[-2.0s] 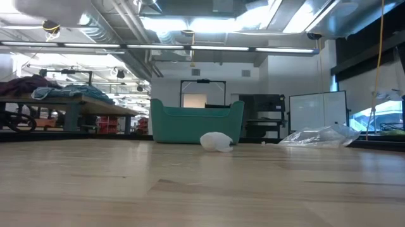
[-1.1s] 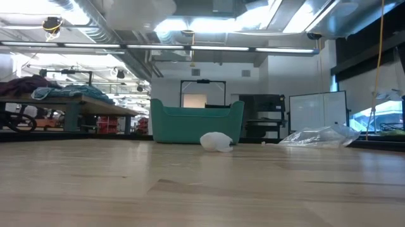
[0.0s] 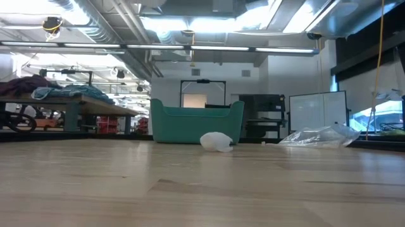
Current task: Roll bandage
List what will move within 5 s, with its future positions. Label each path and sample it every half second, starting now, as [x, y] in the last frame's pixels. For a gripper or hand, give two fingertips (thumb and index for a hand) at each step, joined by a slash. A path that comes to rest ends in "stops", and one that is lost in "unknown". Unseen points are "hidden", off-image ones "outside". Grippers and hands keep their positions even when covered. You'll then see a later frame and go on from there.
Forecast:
white gauze bandage: [152, 2] hidden hidden hidden [153, 24] [144, 31] [135, 38] [138, 43] [148, 46] [165, 49] [189, 47]
robot's right gripper: outside outside [196, 45]/[197, 50] outside/[219, 0] outside outside outside outside outside outside outside

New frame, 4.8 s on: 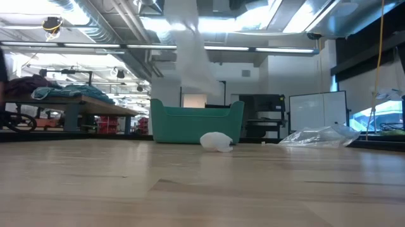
white gauze bandage: [191, 47] [186, 47] [202, 52] [200, 52] [202, 54] [205, 53] [208, 49] [221, 58] [221, 68] [163, 75] [125, 81]
hand on the left: outside [43, 131]/[40, 136] [85, 121]/[84, 131] [130, 112]/[131, 120] [178, 103]/[181, 110] [252, 128]/[251, 137] [306, 120]/[305, 129] outside outside outside outside
robot's right gripper: outside outside outside outside outside outside [197, 4]/[198, 5] outside [195, 17]/[194, 22] outside outside

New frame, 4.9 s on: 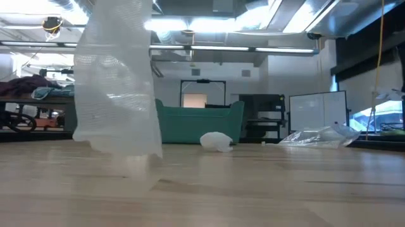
white gauze bandage: [117, 81] [155, 80] [158, 79] [154, 78] [149, 77] hidden hidden hidden hidden hidden hidden
hand on the left: outside outside outside outside [294, 103]/[290, 108] [254, 100]/[251, 105] [205, 97]/[202, 101] [161, 94]/[158, 97] [128, 93]/[124, 95] [117, 97]/[113, 99] [115, 95]/[110, 97]
hand on the right: outside outside outside outside [299, 128]/[301, 134] outside outside outside [130, 129]/[131, 134] [142, 125]/[144, 131] outside
robot's right gripper: outside outside outside outside outside/[165, 17] [141, 29]/[151, 45] outside outside outside outside outside

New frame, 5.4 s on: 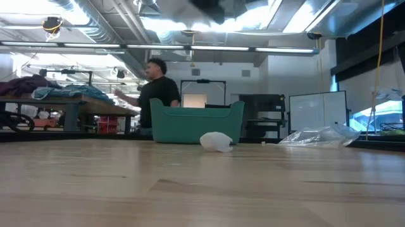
white gauze bandage: [187, 11] [186, 11] [193, 20] [185, 8] [188, 10] [188, 11] [180, 6] [200, 7] [208, 9] [170, 8] [132, 8]
hand on the left: [119, 90]/[113, 91] [142, 129]/[139, 134] [147, 131]/[145, 136] [159, 114]/[159, 120] [209, 112]/[207, 117] [256, 110]/[252, 114] [302, 112]/[294, 115] outside outside outside [351, 91]/[356, 93]
robot's right gripper: [171, 15]/[174, 22] outside/[175, 15] outside/[185, 21] outside/[171, 11] outside/[176, 6] outside outside outside outside outside outside

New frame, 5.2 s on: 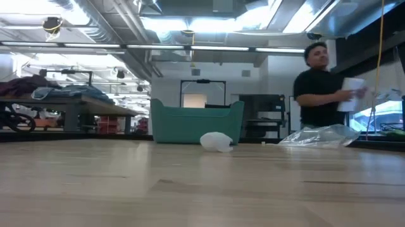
white gauze bandage: [117, 8] [174, 11] [216, 18] [192, 33] [188, 32] [190, 29] hidden hidden [161, 20] hidden hidden
hand on the left: [351, 91]/[356, 93] [319, 86]/[324, 89] [317, 88]/[320, 91] [317, 96]/[319, 100] [310, 101]/[313, 106] [309, 100]/[312, 104] [316, 99]/[319, 102] [343, 101]/[345, 104] [367, 105]/[369, 108] [385, 111]/[386, 114] [404, 117]/[404, 121]
hand on the right: [359, 90]/[366, 89] [331, 88]/[337, 87] [324, 90]/[327, 90] [323, 94]/[321, 98] [321, 98]/[318, 102] [321, 97]/[319, 102] [340, 98]/[339, 102] [357, 101]/[356, 105] [372, 106]/[371, 109] [382, 112]/[383, 115] [392, 117]/[396, 121]

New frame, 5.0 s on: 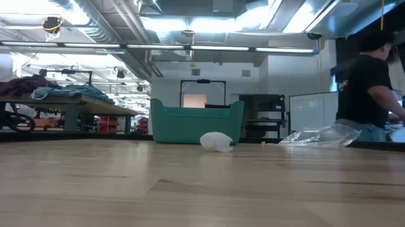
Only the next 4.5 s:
hand on the left: [404, 117]/[404, 121] [380, 124]/[378, 131] [378, 125]/[377, 132] [335, 127]/[333, 134] outside outside outside outside [178, 113]/[180, 119] outside
hand on the right: [392, 117]/[396, 121] outside outside outside outside [249, 129]/[252, 136] [160, 92]/[155, 94] [117, 78]/[113, 80] [95, 86]/[91, 88] [101, 94]/[97, 95]

